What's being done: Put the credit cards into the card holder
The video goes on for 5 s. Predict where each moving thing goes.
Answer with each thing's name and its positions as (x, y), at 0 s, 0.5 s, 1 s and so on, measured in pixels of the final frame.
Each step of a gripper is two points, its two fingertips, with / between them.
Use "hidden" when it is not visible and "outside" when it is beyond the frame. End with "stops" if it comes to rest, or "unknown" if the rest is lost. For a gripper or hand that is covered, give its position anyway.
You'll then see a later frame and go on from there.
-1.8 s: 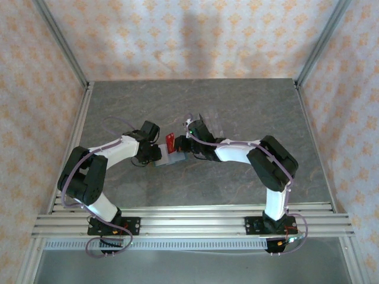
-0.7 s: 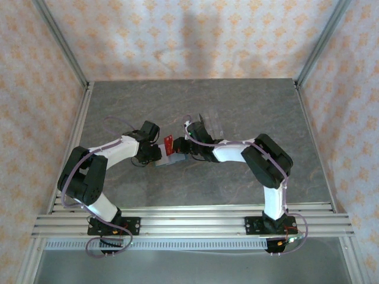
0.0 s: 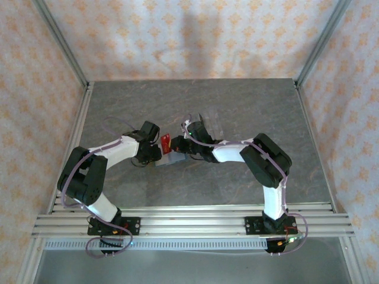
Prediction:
red credit card: (166, 144) (168, 150) (165, 152) (163, 153) (161, 154) (160, 155) (161, 155) (162, 157) stops
robot's left gripper: (152, 159)/(157, 158) (152, 159)/(157, 158) (153, 159)/(157, 158) (153, 159)/(157, 158) (152, 157)/(157, 155) (150, 152)/(152, 151) (152, 153)/(153, 152) (149, 152)/(151, 151) (148, 154)/(149, 153) stops
robot's right gripper: (170, 144)/(170, 144) (172, 151)/(172, 151) (170, 152)/(170, 152) (168, 154)/(168, 154) (166, 154)/(166, 154) (166, 156)/(166, 156) (167, 156)/(167, 156) (168, 157)/(168, 157) (168, 158)/(168, 158) (165, 158)/(165, 158) (165, 159)/(166, 159)

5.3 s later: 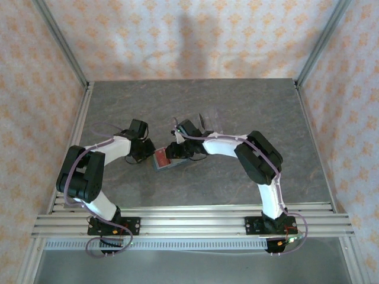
robot's right gripper: (167, 156)/(172, 156) (173, 145)/(179, 144) (174, 149)/(181, 146) (174, 151)/(179, 148) (175, 150)/(175, 150) (174, 151)/(174, 151) (171, 149)/(171, 149) (166, 150)/(166, 150) (162, 154)/(164, 154) (159, 155)/(163, 155) (153, 155)/(159, 155)

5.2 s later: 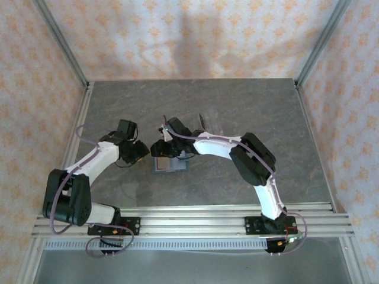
black credit card: (202, 122) (202, 122) (202, 122) hidden hidden hidden (189, 123) (179, 134) (173, 142) (172, 143) (171, 145)
robot's left gripper: (141, 157)/(146, 153) (137, 158)/(146, 152) (148, 158)/(159, 153) (151, 159)/(159, 156) (151, 160)/(158, 157) (151, 160)/(158, 158) (152, 160)/(159, 157) stops
robot's right gripper: (152, 155)/(158, 155) (149, 154)/(156, 154) (169, 125)/(176, 125) (191, 119)/(198, 117) (198, 121)/(202, 120) (202, 119)/(202, 119) (198, 114)/(198, 114) (182, 135)/(182, 135) (175, 142)/(175, 142) (175, 143)/(175, 143) (175, 145)/(175, 145)

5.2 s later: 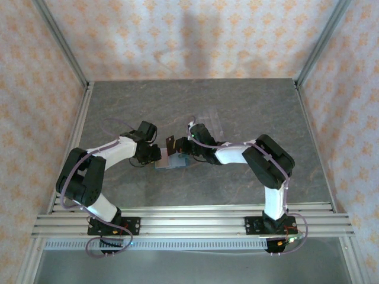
black credit card: (171, 146) (171, 146) (171, 146) (172, 147) (173, 148) (172, 146) (171, 144) (171, 145) (171, 146) (172, 150) (172, 154)
robot's right gripper: (175, 145)/(175, 145) (175, 146)/(175, 146) (175, 146)/(175, 146) (175, 147)/(175, 147) (177, 147)/(177, 147) (175, 145)/(175, 145) (174, 144)/(174, 144) (174, 145)/(174, 145) (174, 145)/(174, 145) (177, 150)/(177, 150) (178, 155)/(178, 155)

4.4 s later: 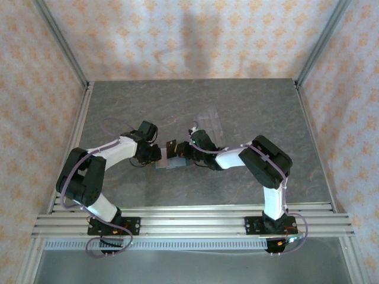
black credit card: (172, 149) (172, 154) (172, 156) (171, 157) (166, 157) (164, 158) (162, 159) stops
robot's right gripper: (176, 149)/(176, 149) (177, 155)/(177, 155) (178, 157)/(178, 157) (176, 157)/(176, 157) (171, 158)/(171, 158) (169, 158)/(169, 158) (168, 159)/(168, 159) (166, 159)/(166, 159) (164, 159)/(165, 159) (169, 150)/(177, 149) (172, 160)/(183, 155)

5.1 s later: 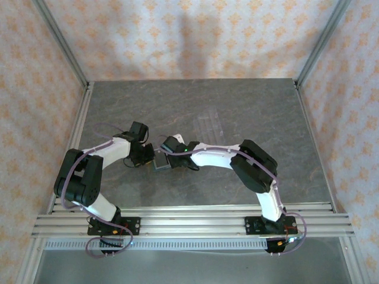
robot's left gripper: (151, 160)/(151, 160) (152, 159)/(152, 159) (152, 159)/(152, 159) (152, 159)/(153, 159) (152, 159)/(153, 159) (152, 159)/(153, 159) (152, 159)/(153, 159) (153, 159)/(153, 159) (158, 156)/(158, 156) (155, 157)/(155, 157) (140, 161)/(142, 160)
robot's right gripper: (175, 159)/(186, 155) (179, 154)/(187, 151) (178, 150)/(187, 146) (178, 147)/(187, 143) (176, 146)/(185, 143) (172, 147)/(182, 143) (177, 145)/(183, 142) (181, 143)/(181, 143) (163, 145)/(163, 145) (156, 147)/(157, 148) (155, 156)/(158, 157)

